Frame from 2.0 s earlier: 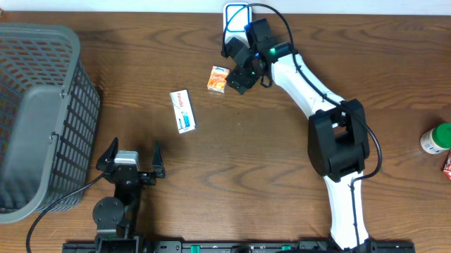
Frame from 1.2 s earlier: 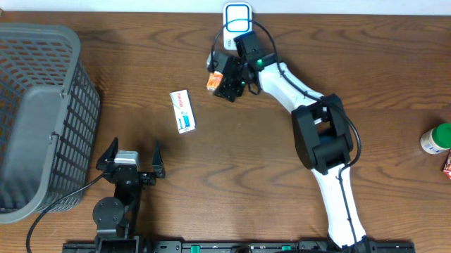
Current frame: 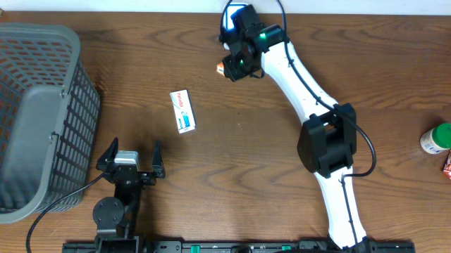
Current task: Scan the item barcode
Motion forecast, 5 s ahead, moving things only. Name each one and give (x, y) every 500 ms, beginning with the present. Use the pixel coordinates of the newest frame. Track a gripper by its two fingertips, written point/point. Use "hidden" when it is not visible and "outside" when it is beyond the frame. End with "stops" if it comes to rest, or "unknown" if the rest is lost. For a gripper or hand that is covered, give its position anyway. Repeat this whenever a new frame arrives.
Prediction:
small orange box: (226, 69) (229, 37) (238, 10) (241, 18) (252, 9) (275, 31) (355, 82) (408, 112) hidden (409, 160) (409, 160)
robot's right gripper: (226, 70)/(237, 66) (223, 21)/(232, 27) (232, 15)/(234, 27) (237, 13)/(237, 26) outside/(247, 10) (265, 33)/(272, 43) (383, 65)/(395, 74) (404, 117)/(428, 136) (334, 62)/(366, 82) (193, 95)/(225, 92) (171, 126)/(202, 116)

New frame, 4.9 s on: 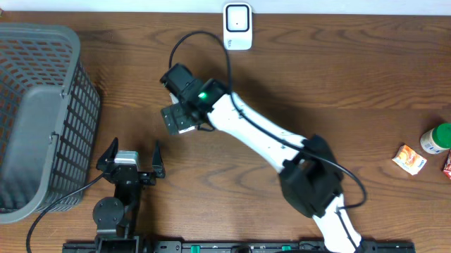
white Panadol box: (183, 111) (183, 111) hidden (226, 136) (229, 134) (229, 134) (229, 134) (228, 140) (228, 153) stops
robot's right gripper: (171, 122)/(202, 111) (172, 123)/(200, 115) (191, 126)/(204, 121) (235, 152)/(251, 133) (213, 128)/(218, 125) (226, 102)/(226, 102) (218, 112)/(218, 112) (217, 122)/(217, 122) (210, 163)/(210, 163) (204, 161)/(204, 161) (208, 128)/(208, 128)

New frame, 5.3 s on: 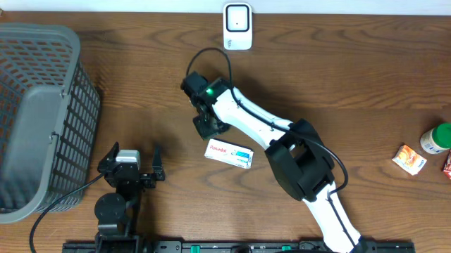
white Panadol box: (229, 153) (232, 167) (245, 172) (259, 176) (259, 176) (259, 176) (259, 176) (246, 169) (242, 159) (241, 153) (241, 152)
robot's right gripper: (214, 134)/(214, 134) (212, 163)/(212, 163) (245, 170)/(245, 170) (249, 151)/(249, 151) (265, 142)/(273, 140) (268, 182)/(268, 182) (272, 198)/(272, 198) (248, 190)/(248, 190) (229, 179)/(238, 179) (223, 169)/(245, 159) (232, 157)/(252, 131)

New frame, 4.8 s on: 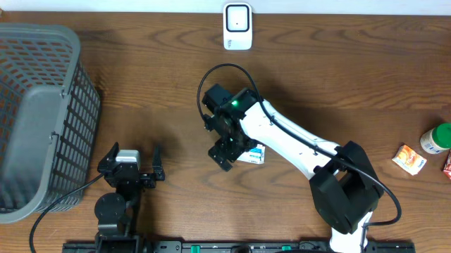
white Panadol box: (241, 152) (241, 151) (241, 151) (240, 153) (241, 156) (239, 152) (236, 144) (233, 135) (232, 132) stops
robot's right gripper: (223, 165)/(247, 143) (234, 158)/(249, 130) (236, 161)/(246, 137) (237, 162)/(242, 148) (238, 160)/(242, 151) (235, 155)/(240, 145) (228, 159)/(232, 150) (227, 132)/(232, 118) (229, 124)/(239, 94) (222, 142)/(229, 116) (226, 132)/(229, 123)

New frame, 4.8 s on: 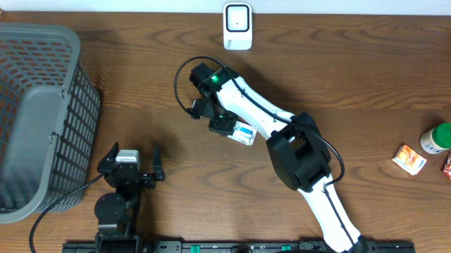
white Panadol box: (233, 130) (233, 121) (234, 83) (235, 38) (234, 22) (227, 18) (223, 18) (237, 27) (305, 65) (373, 103) (390, 116)
robot's right gripper: (225, 134)/(229, 121) (229, 126)/(232, 117) (227, 73)/(229, 63) (226, 34)/(228, 23) (228, 19)/(228, 10) (220, 19)/(219, 11) (218, 20)/(217, 12) (233, 31)/(232, 22) (293, 48)/(298, 39) (370, 91)/(382, 89) (391, 101)/(422, 113)

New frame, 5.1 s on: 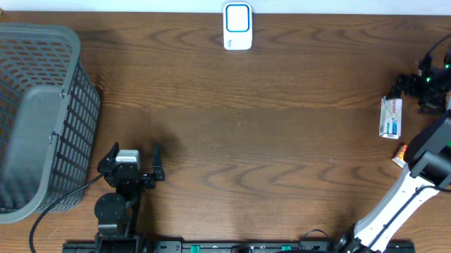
robot's left gripper: (119, 143)/(156, 145) (119, 143)/(156, 145) (119, 143)/(156, 145) (114, 130)/(154, 135) (126, 138)/(162, 144) stops
robot's right gripper: (387, 96)/(416, 109) outside (406, 187)/outside outside outside/(426, 221) outside (388, 227)/outside (383, 197)/(446, 191) (357, 162)/(408, 155) (328, 142)/(369, 135) (320, 144)/(356, 142)

